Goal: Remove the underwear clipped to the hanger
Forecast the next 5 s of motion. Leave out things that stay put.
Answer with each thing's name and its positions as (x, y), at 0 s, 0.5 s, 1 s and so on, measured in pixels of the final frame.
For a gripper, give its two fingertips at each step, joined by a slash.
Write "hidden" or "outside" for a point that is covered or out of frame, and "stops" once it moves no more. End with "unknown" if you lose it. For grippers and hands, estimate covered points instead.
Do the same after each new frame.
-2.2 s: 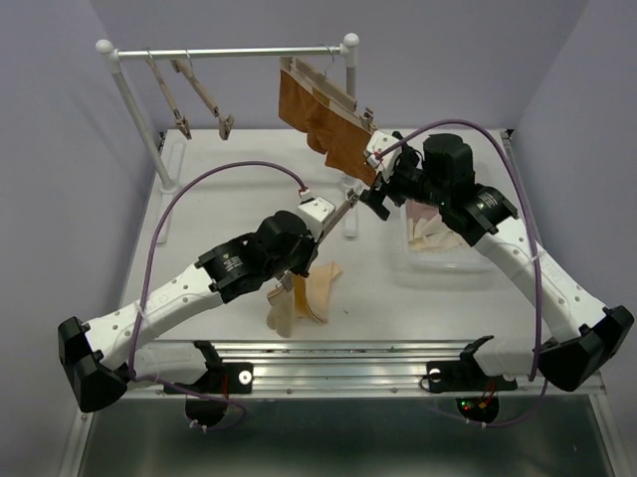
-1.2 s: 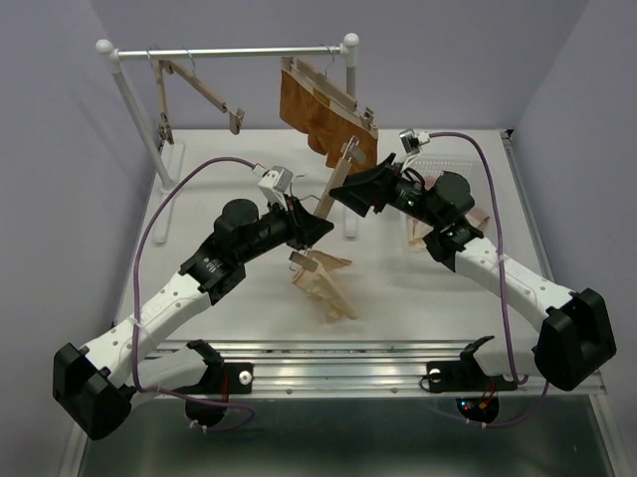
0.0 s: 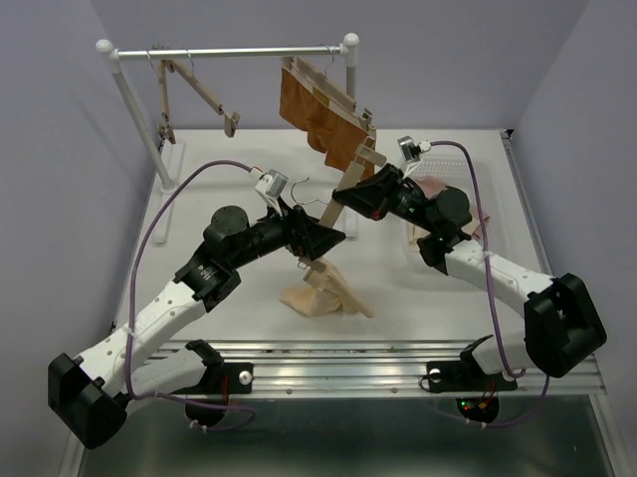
beige underwear: (325, 294) (325, 292) (324, 290) (324, 284) (323, 292) (333, 305) (333, 305) (333, 305) (333, 305) (334, 304) (364, 259)
wooden clip hanger: (337, 204) (336, 202) (335, 201) (334, 197) (334, 198) (334, 198) (335, 198) (331, 199) (295, 207) (253, 219) (253, 217)
robot's left gripper: (325, 222)/(344, 233) (306, 235)/(330, 243) (306, 248)/(327, 256) (309, 251)/(323, 256) (314, 256)/(314, 256) (302, 247)/(324, 257) (312, 229)/(336, 240) (333, 225)/(333, 225) (287, 229)/(289, 229) (258, 242)/(261, 241) (257, 240)/(260, 239)
robot's right gripper: (333, 192)/(333, 190) (334, 191)/(334, 190) (333, 185)/(333, 184) (330, 183)/(330, 182) (329, 182)/(328, 181) (328, 184)/(327, 183) (329, 185)/(328, 184) (330, 187)/(329, 186) (326, 211)/(340, 201) (318, 306)/(337, 283) (349, 249)/(349, 249)

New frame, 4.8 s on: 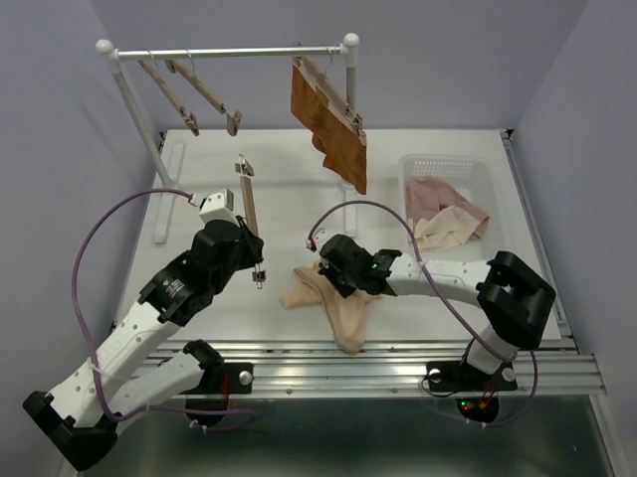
beige underwear: (336, 300) (406, 199) (443, 232) stops
wooden clip hanger: (252, 219) (254, 216) (263, 208) (290, 164) (289, 116) (251, 87) (241, 82) (230, 73) (220, 70) (218, 78) (213, 85)
robot's left gripper: (257, 241)/(260, 241) (259, 237)/(262, 236) (267, 229)/(270, 229) (291, 186)/(294, 186) (288, 135)/(292, 135) (255, 111)/(259, 111) (242, 105)/(246, 104) (235, 96)/(238, 95) (221, 94)/(225, 93) (221, 100)/(234, 97) (206, 105)/(243, 96)
robot's right gripper: (338, 283)/(338, 283) (419, 185)/(419, 185) (430, 172)/(469, 180) (427, 170)/(465, 178) (433, 170)/(472, 180) (438, 167)/(476, 178) (438, 166)/(477, 178) (437, 167)/(476, 178) (436, 167)/(475, 178) (435, 168)/(474, 178) (421, 169)/(460, 174)

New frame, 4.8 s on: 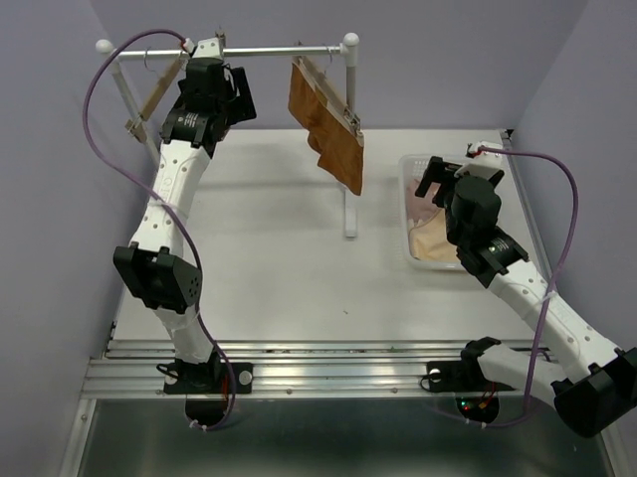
brown underwear: (328, 125) (332, 126) (331, 127) (330, 128) (330, 127) (329, 119) (319, 112) (311, 118) (306, 181) (309, 239) (312, 270)
wooden clip hanger: (329, 87) (329, 87) (328, 87) (328, 88) (328, 88) (322, 84) (312, 77) (304, 86) (307, 152) (305, 213) (309, 247)
robot's left gripper: (213, 112)/(247, 105) (200, 103)/(239, 93) (269, 103)/(307, 96) (308, 100)/(343, 91) (312, 96)/(339, 89) (322, 100)/(326, 99) (309, 97)/(313, 96) (304, 104)/(308, 104) (300, 165)/(304, 165) (292, 237)/(295, 240) (301, 258)/(304, 260)
robot's right gripper: (428, 169)/(467, 177) (415, 171)/(454, 173) (418, 178)/(455, 182) (420, 179)/(458, 184) (421, 179)/(459, 184) (420, 179)/(458, 184) (419, 179)/(456, 184) (415, 181)/(453, 185) (397, 191)/(433, 185) (356, 210)/(374, 179) (371, 232)/(364, 193)

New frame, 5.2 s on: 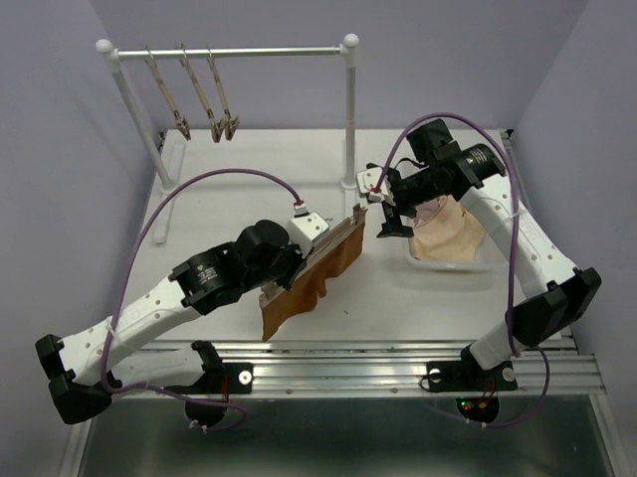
brown underwear: (313, 275) (313, 277) (313, 282) (293, 300) (295, 299) (309, 292) (324, 282) (324, 292) (330, 291) (331, 286) (332, 283)
wooden clip hanger: (312, 253) (313, 256) (314, 259) (313, 257) (313, 238) (320, 213) (334, 206) (342, 210) (351, 205) (359, 201) (355, 195)
robot's left gripper: (302, 260)/(305, 263) (304, 263)/(307, 266) (304, 265)/(307, 269) (302, 265)/(304, 269) (303, 252)/(307, 255) (321, 225)/(324, 226) (336, 222)/(339, 223) (342, 228)/(344, 229) (336, 222)/(355, 235) (323, 232)/(344, 243) (322, 244)/(342, 255)
robot's right gripper: (375, 237)/(365, 199) (367, 244)/(356, 209) (362, 232)/(358, 221) (360, 228)/(359, 226) (354, 203)/(367, 165) (353, 192)/(381, 181) (348, 189)/(361, 184) (340, 191)/(343, 187) (349, 188)/(349, 187) (357, 186)/(357, 184) (354, 176)/(355, 174)

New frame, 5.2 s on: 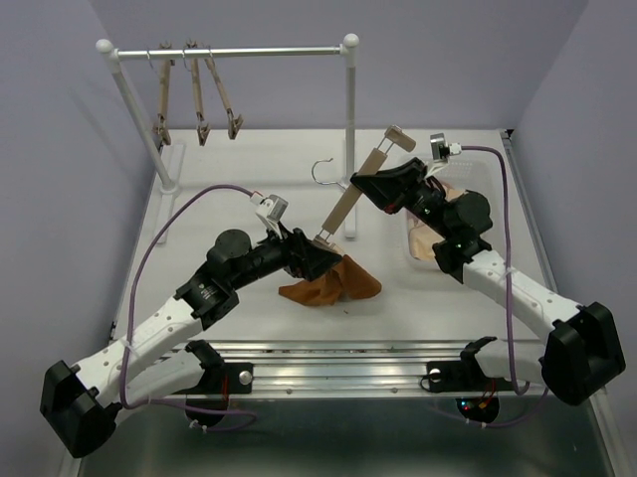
brown underwear: (332, 281) (331, 279) (331, 282) (331, 286) (329, 282) (327, 280) (334, 289) (338, 296) stops
wooden clip hanger: (353, 192) (353, 192) (349, 195) (345, 197) (345, 196) (344, 195) (345, 194) (347, 192) (349, 193) (325, 194) (271, 200)
robot's left gripper: (321, 244)/(341, 255) (318, 244)/(339, 255) (317, 244)/(338, 254) (321, 245)/(341, 257) (320, 246)/(333, 255) (320, 247)/(333, 255) (324, 252)/(325, 252) (317, 238)/(339, 249) (336, 220)/(352, 228) (336, 225)/(338, 226) (269, 228)/(273, 227)
robot's right gripper: (353, 174)/(353, 173) (351, 176)/(351, 175) (346, 182)/(346, 181) (342, 181)/(342, 179) (342, 177)/(342, 176) (342, 177)/(342, 176) (340, 176)/(340, 175) (344, 173)/(344, 172) (343, 179)/(343, 177) (340, 187)/(342, 181) (321, 252)/(341, 234)

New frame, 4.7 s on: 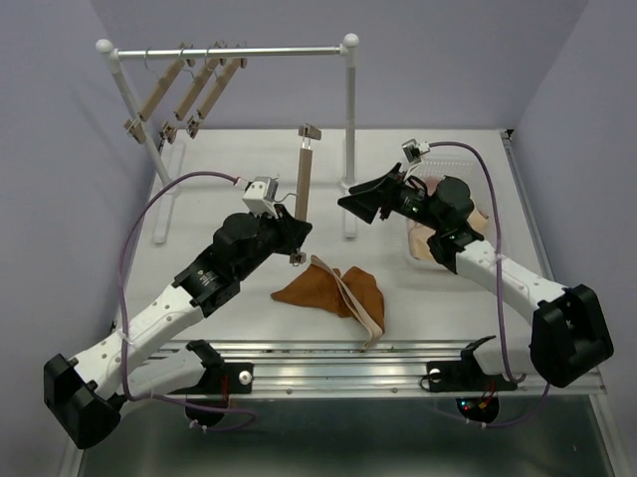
brown underwear: (338, 296) (338, 296) (344, 280) (419, 197) (439, 223) stops
wooden clip hanger: (302, 194) (251, 204) (249, 209) (255, 205) (263, 186) (260, 119) (263, 82) (260, 68) (257, 69) (258, 87) (257, 90)
robot's left gripper: (306, 224)/(309, 224) (259, 233)/(262, 232) (257, 237)/(261, 236) (260, 233)/(264, 233) (267, 213)/(271, 213) (262, 148)/(266, 148) (261, 105)/(265, 105) (255, 94)/(259, 95) (254, 99)/(258, 99) (243, 100)/(266, 100) (222, 97)/(262, 94)
robot's right gripper: (338, 199)/(349, 189) (320, 289)/(342, 268) (350, 268)/(350, 268) (446, 165)/(446, 165) (436, 170)/(473, 179) (437, 158)/(475, 168) (435, 160)/(473, 169) (433, 162)/(471, 170) stops

